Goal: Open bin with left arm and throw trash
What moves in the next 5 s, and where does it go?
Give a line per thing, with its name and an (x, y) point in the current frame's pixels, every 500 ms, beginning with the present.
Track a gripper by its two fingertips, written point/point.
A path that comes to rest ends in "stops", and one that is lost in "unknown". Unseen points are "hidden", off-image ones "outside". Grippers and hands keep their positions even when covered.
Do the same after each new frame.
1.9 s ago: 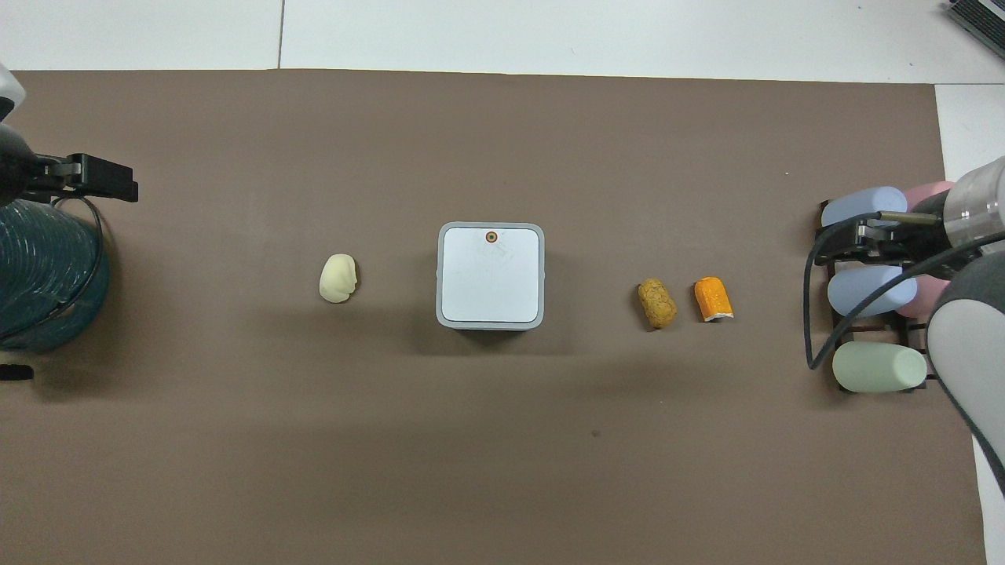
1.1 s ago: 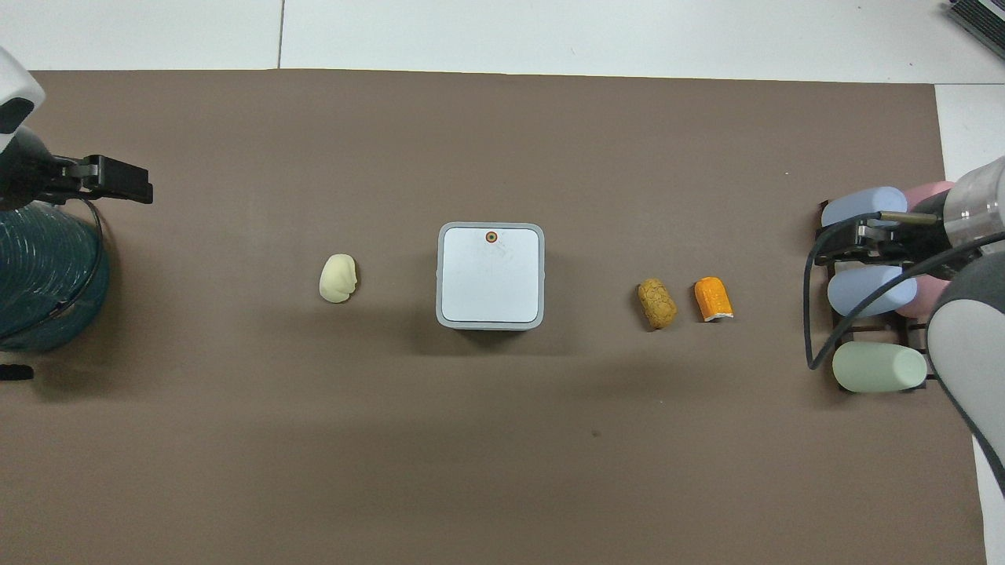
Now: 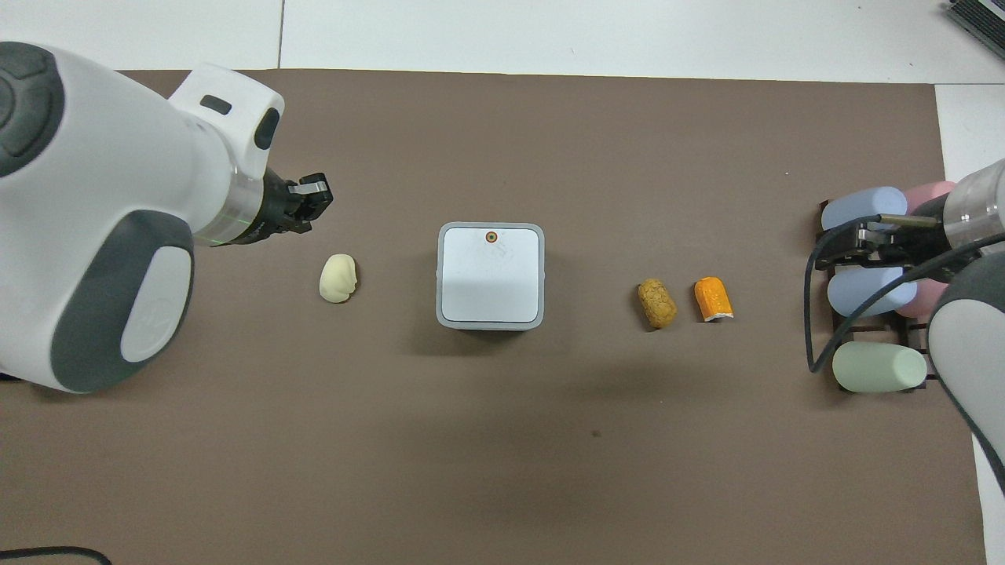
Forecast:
orange food piece: (713, 298) (713, 298) (713, 298) (713, 298) (713, 298) (713, 298) (713, 298) (713, 298) (713, 298) (721, 286) (724, 259)
robot's left gripper: (380, 223)/(380, 224) (443, 224)/(443, 225) (467, 242)/(467, 243) (491, 260)/(490, 260) (496, 261)/(496, 262) (495, 260)/(495, 261) (444, 228)/(444, 228) (376, 219)/(375, 220) (341, 232)/(313, 237) (345, 247)/(308, 249) (347, 258)/(320, 258)
robot's right gripper: (893, 271)/(811, 262) (889, 274)/(807, 264) (885, 273)/(804, 264) (885, 272)/(805, 263) (884, 273)/(804, 264) (860, 267)/(786, 258) (784, 292)/(722, 293) (741, 287)/(686, 292) (739, 292)/(703, 295) (733, 280)/(710, 283) (733, 249)/(708, 249)

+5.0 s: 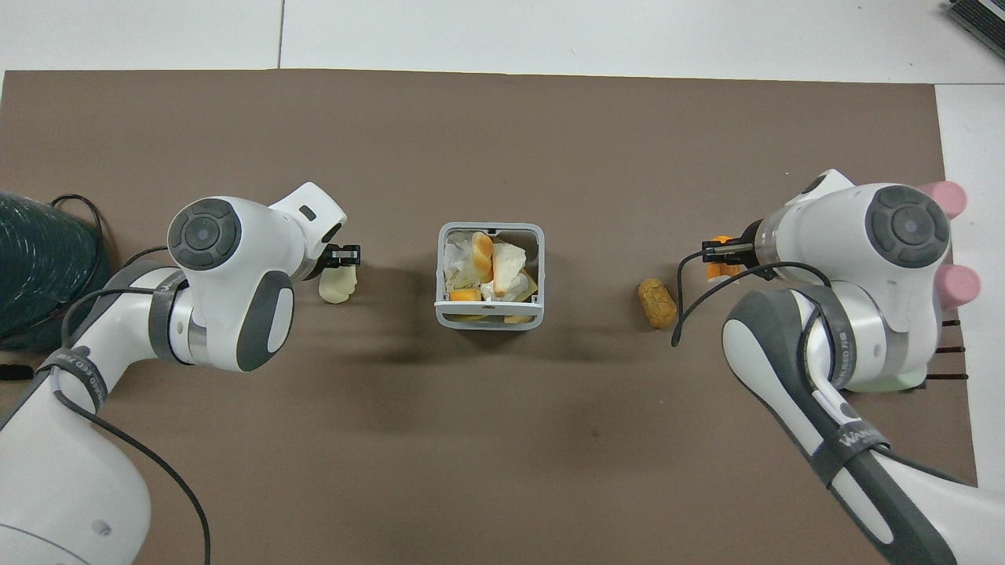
cream food piece: (338, 279) (336, 281) (335, 265) (382, 254) (416, 249) (420, 246) (453, 252) (490, 266) (471, 269) stops
orange food piece: (724, 259) (719, 253) (648, 234) (556, 244) (514, 254) stops
robot's left gripper: (348, 257)/(319, 258) (338, 260)/(332, 260) (337, 231)/(332, 231) (399, 216)/(394, 217) (418, 222)/(413, 223) (414, 217)/(410, 218) (475, 228)/(471, 230) (492, 241)/(485, 243) (497, 235)/(476, 241) (447, 220)/(428, 226) (306, 203)/(286, 206)
robot's right gripper: (734, 250)/(708, 251) (697, 225)/(672, 222) (628, 218)/(603, 208) (542, 250)/(518, 239) (545, 261)/(499, 238) (612, 223)/(555, 195) (687, 237)/(629, 227) (696, 274)/(640, 276) (689, 285)/(635, 289) (690, 288)/(636, 293) (686, 291)/(637, 297)

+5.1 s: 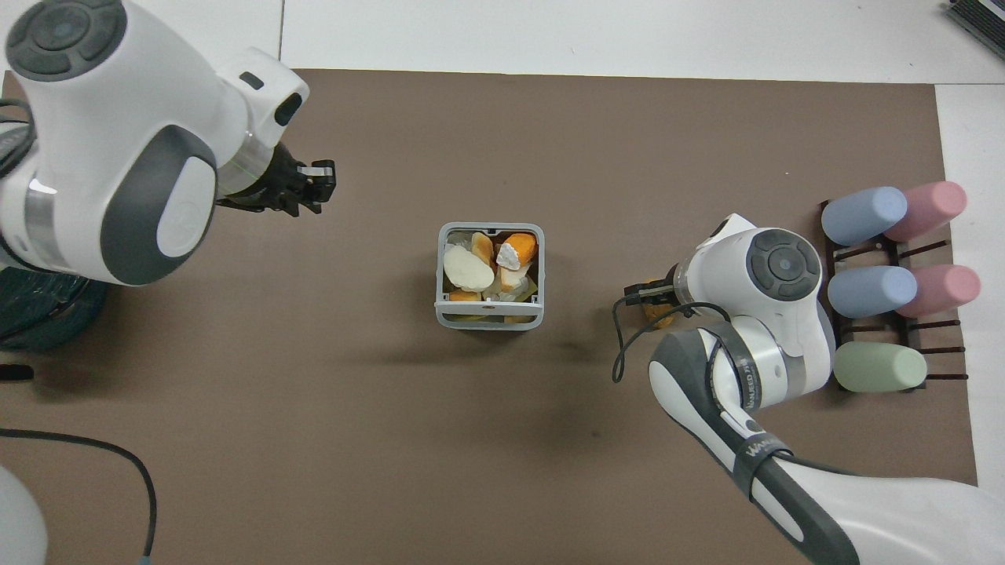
brown nugget: (659, 303) (662, 289) (601, 234) (505, 256) (488, 257) (493, 257) stops
robot's left gripper: (273, 205)/(252, 207) (217, 213)/(189, 214) (239, 211)/(158, 212) (240, 210)/(159, 211) (245, 214)/(166, 214) (251, 233)/(175, 234) stops
robot's right gripper: (681, 292)/(640, 297) (676, 262)/(653, 264) (618, 222)/(594, 216) (526, 245)/(503, 235) (508, 253)/(487, 243) (524, 250)/(485, 232) (549, 259)/(488, 232) (686, 221)/(619, 201) (821, 232)/(749, 212) (903, 255)/(822, 236) (897, 273)/(814, 258)

